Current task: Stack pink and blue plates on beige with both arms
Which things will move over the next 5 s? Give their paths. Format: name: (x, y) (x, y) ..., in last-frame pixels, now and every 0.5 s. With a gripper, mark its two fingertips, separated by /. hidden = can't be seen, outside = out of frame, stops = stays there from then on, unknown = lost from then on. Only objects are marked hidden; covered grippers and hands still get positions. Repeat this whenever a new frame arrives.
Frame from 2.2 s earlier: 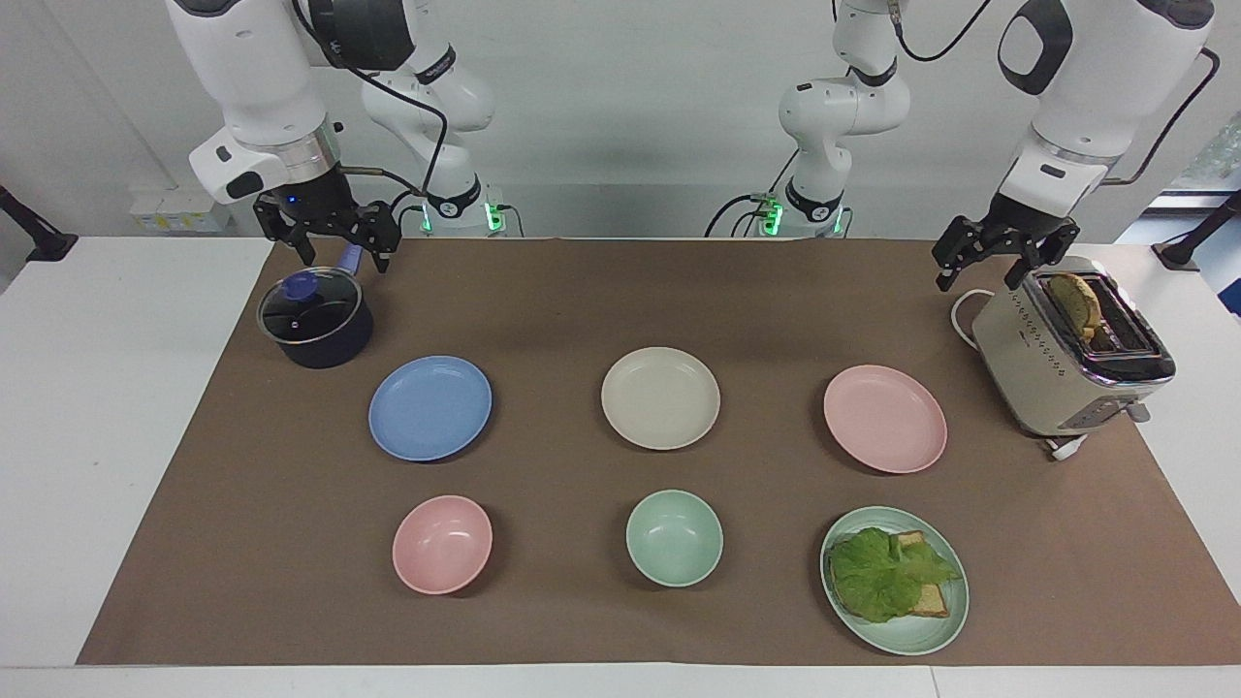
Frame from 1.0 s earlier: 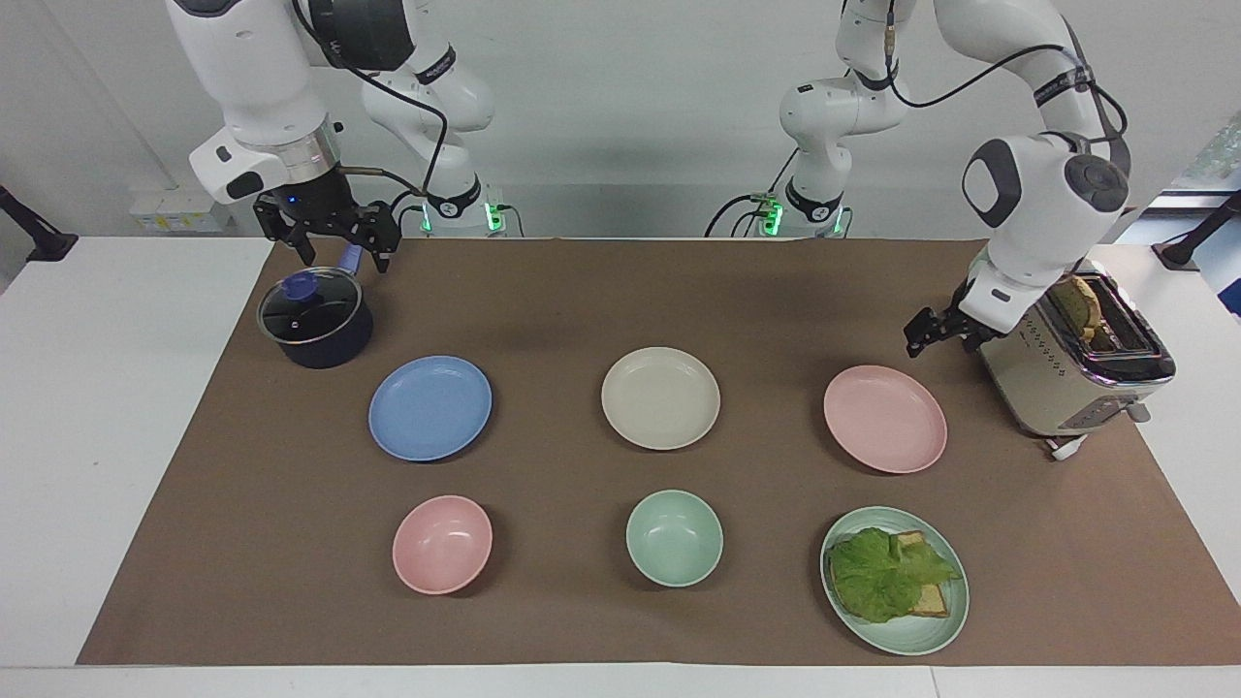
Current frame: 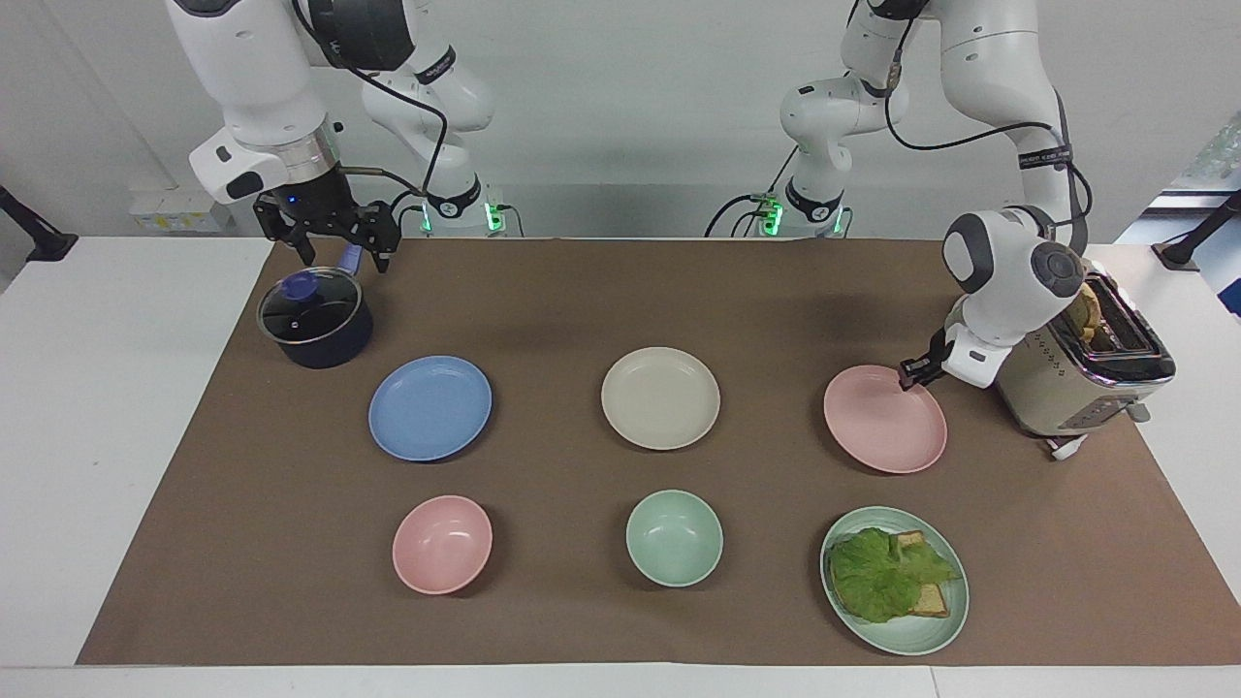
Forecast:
pink plate: (884, 419) (869, 392) (813, 384) (686, 393) (663, 397) stops
robot's left gripper: (905, 386)/(924, 380) (920, 369)/(922, 368) (866, 355)/(868, 354) (734, 364)/(736, 363) (719, 379)/(749, 366) (827, 383)/(873, 368) (925, 323)/(985, 317) (948, 285)/(1013, 281) (947, 286)/(1012, 282) (956, 286)/(1020, 281) (962, 292)/(1026, 287)
robot's right gripper: (312, 259)/(381, 267) (312, 259)/(381, 267) (312, 259)/(381, 267) (312, 259)/(381, 267) (312, 259)/(381, 267) (312, 259)/(381, 267) (307, 259)/(375, 267) (276, 302)/(343, 310) (310, 384)/(370, 388) (354, 414)/(407, 416) (356, 411)/(401, 413)

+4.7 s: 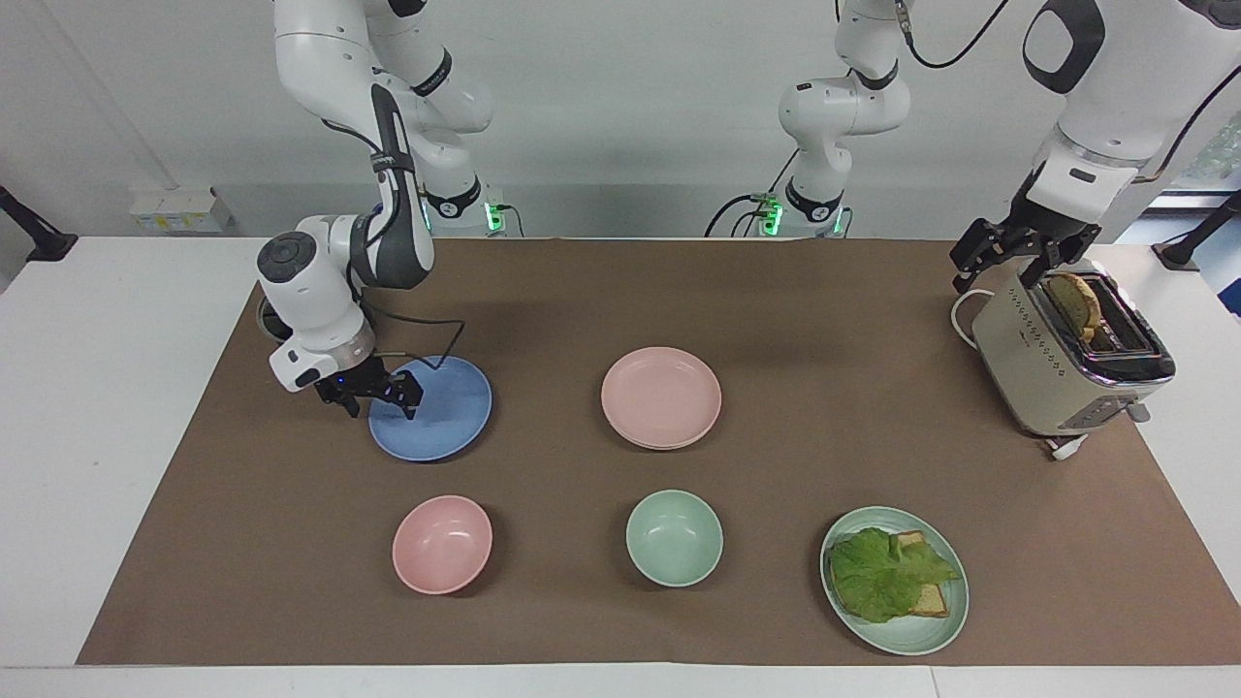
blue plate: (431, 407) (431, 407) (434, 418) (476, 404) (586, 384) (644, 388) (660, 394) stops
robot's right gripper: (357, 413)/(409, 415) (365, 413)/(395, 415) (375, 415)/(378, 415) (404, 395)/(407, 395) (529, 379)/(531, 379) (592, 381)/(595, 381) (602, 396)/(606, 395) (577, 394)/(621, 389) (459, 372)/(514, 376) (340, 305)/(401, 317) (300, 268)/(367, 280)

